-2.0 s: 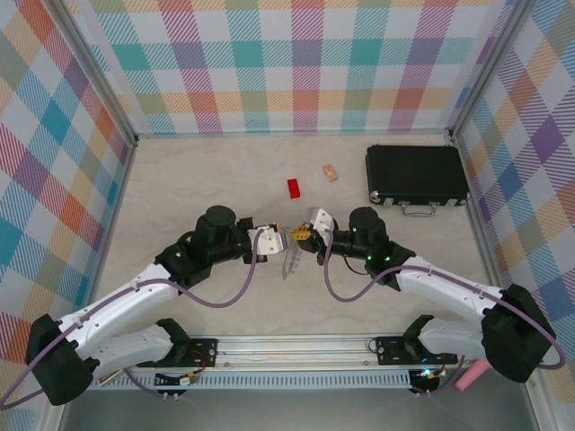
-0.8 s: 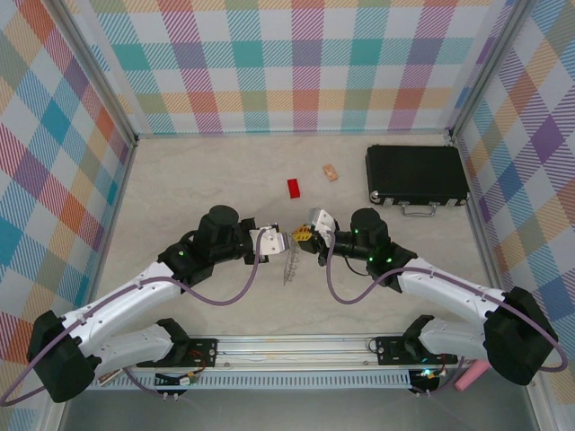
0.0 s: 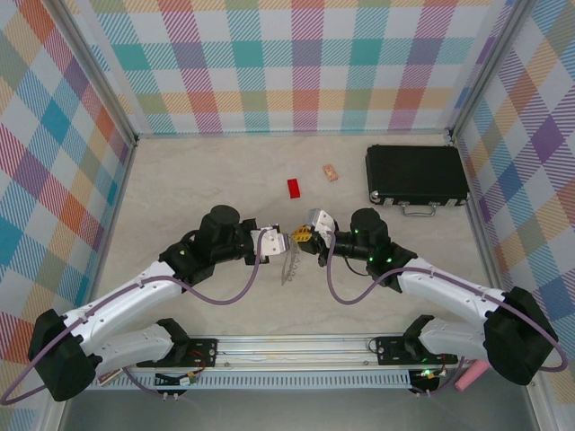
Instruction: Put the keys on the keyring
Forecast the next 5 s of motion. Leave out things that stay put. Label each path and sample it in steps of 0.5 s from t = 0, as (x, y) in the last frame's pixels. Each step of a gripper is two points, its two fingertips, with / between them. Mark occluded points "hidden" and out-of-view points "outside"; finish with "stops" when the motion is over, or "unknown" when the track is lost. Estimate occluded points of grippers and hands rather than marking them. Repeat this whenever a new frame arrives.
metal keyring plate with small rings: (289, 260) (289, 258) (290, 255) (288, 259) (289, 259) (290, 256) (290, 258) (290, 259) (292, 257) (293, 254) (307, 235)
key with black tag: (290, 240) (290, 240) (290, 240) (290, 240) (291, 240) hidden hidden (289, 239) (289, 241) (290, 239) (292, 224)
robot's left gripper: (284, 235)/(284, 235) (284, 235)/(284, 235) (284, 235)/(284, 235) (284, 236)/(284, 236) (285, 236)/(285, 236) (286, 238)/(286, 238) (285, 236)/(285, 236) (286, 234)/(286, 234) (286, 240)/(286, 240) (287, 239)/(287, 239) (290, 221)/(290, 221)
robot's right gripper: (293, 237)/(293, 237) (293, 237)/(293, 237) (293, 236)/(293, 236) (293, 237)/(293, 236) (293, 237)/(293, 237) (291, 236)/(291, 236) (291, 235)/(291, 235) (291, 235)/(291, 235) (293, 234)/(293, 233) (295, 232)/(295, 231) (310, 214)/(310, 214)

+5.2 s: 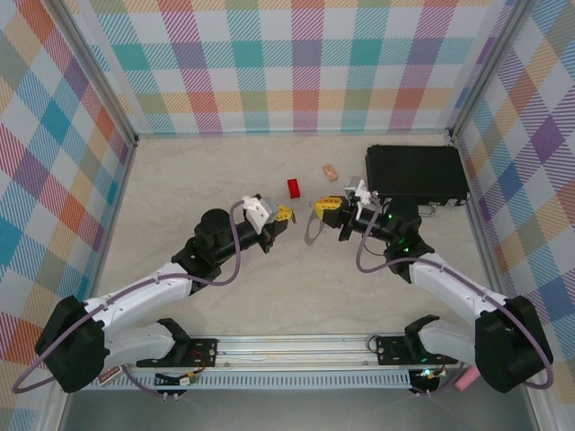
metal keyring plate with small rings: (314, 225) (286, 214) (304, 208) (304, 211) (305, 215) (305, 217) (304, 220) (304, 223) (296, 233) (300, 224) (299, 227)
key with black tag: (293, 216) (284, 204) (287, 192) (289, 194) (292, 196) (294, 198) (295, 201) (296, 203) (296, 209) stops
robot's left gripper: (290, 211)/(290, 211) (280, 197)/(280, 197) (281, 186)/(281, 186) (289, 186)/(289, 186) (289, 188)/(289, 188) (290, 190)/(290, 190) (290, 191)/(290, 191) (292, 196)/(292, 196) (293, 203)/(293, 203) stops
robot's right gripper: (316, 205)/(316, 205) (304, 175)/(304, 175) (306, 175)/(306, 175) (305, 184)/(305, 184) (301, 191)/(301, 191) (301, 193)/(301, 193) (303, 192)/(303, 192) (304, 195)/(304, 195) (304, 200)/(304, 200) stops

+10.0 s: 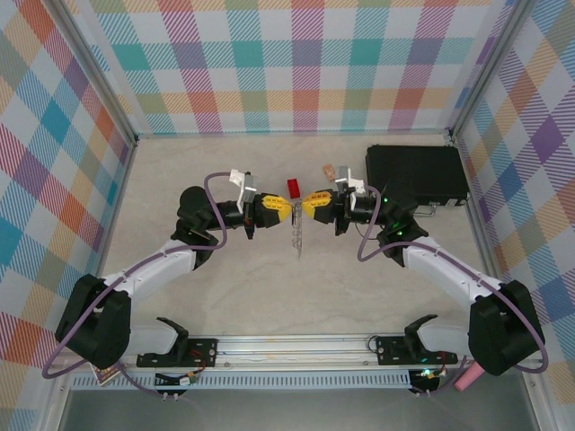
metal keyring plate with small rings: (298, 230) (300, 232) (302, 233) (300, 233) (297, 233) (296, 233) (297, 233) (300, 232) (301, 231) (301, 231) (286, 239)
key with black tag: (293, 215) (293, 214) (293, 212) (293, 212) (293, 213) (293, 213) (293, 212) (293, 211) (294, 212) (295, 212) (286, 205)
robot's left gripper: (291, 207)/(291, 207) (291, 206)/(291, 206) (291, 205)/(291, 205) (290, 204)/(290, 204) (290, 205)/(290, 205) (290, 205)/(290, 205) (290, 204)/(290, 204) (290, 203)/(290, 203) (290, 203)/(290, 203) (291, 204)/(291, 204) (285, 194)/(285, 195)

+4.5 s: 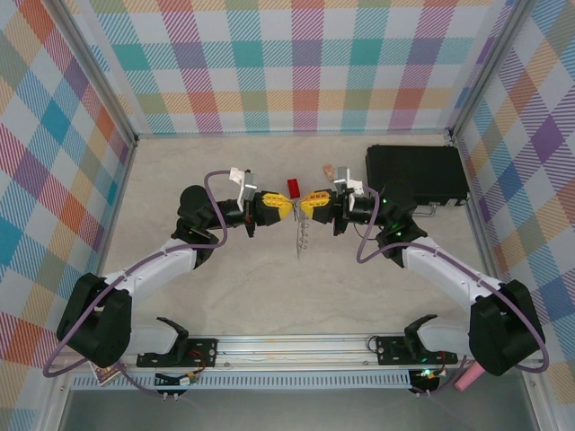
metal keyring plate with small rings: (301, 231) (286, 239) (275, 245) (274, 244) (274, 243) (278, 245) (291, 251) (313, 239) (306, 253) (306, 252) (304, 244)
key with black tag: (295, 212) (286, 205) (279, 199) (275, 197) (271, 195) (267, 201) (263, 218) (258, 242) hidden (272, 244) (272, 244)
robot's left gripper: (291, 204)/(291, 204) (285, 195)/(285, 195) (270, 190)/(270, 190) (264, 188)/(264, 188) (263, 188)/(263, 188) (263, 188)/(263, 188) (262, 207)/(262, 207) (253, 235)/(253, 235) (261, 244)/(261, 244) (274, 239)/(274, 239) (268, 232)/(277, 236)
robot's right gripper: (301, 204)/(301, 204) (297, 207)/(297, 207) (285, 223)/(285, 223) (284, 221)/(284, 221) (284, 221)/(284, 221) (295, 212)/(295, 212) (307, 215)/(307, 215) (313, 224)/(313, 224) (318, 225)/(318, 225) stops

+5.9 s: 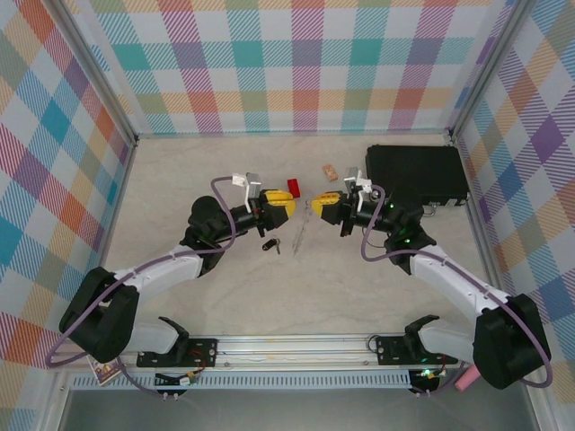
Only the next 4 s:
metal keyring plate with small rings: (301, 230) (313, 222) (305, 236) (305, 233) (307, 229) (309, 225) (309, 228) (309, 232) (309, 235)
robot's left gripper: (291, 196)/(295, 203) (296, 197)/(298, 203) (304, 201)/(305, 206) (308, 203)/(309, 205) (308, 202)/(309, 204) (307, 202)/(308, 203) (308, 204)/(308, 204) (305, 200)/(308, 204) (279, 189)/(284, 195)

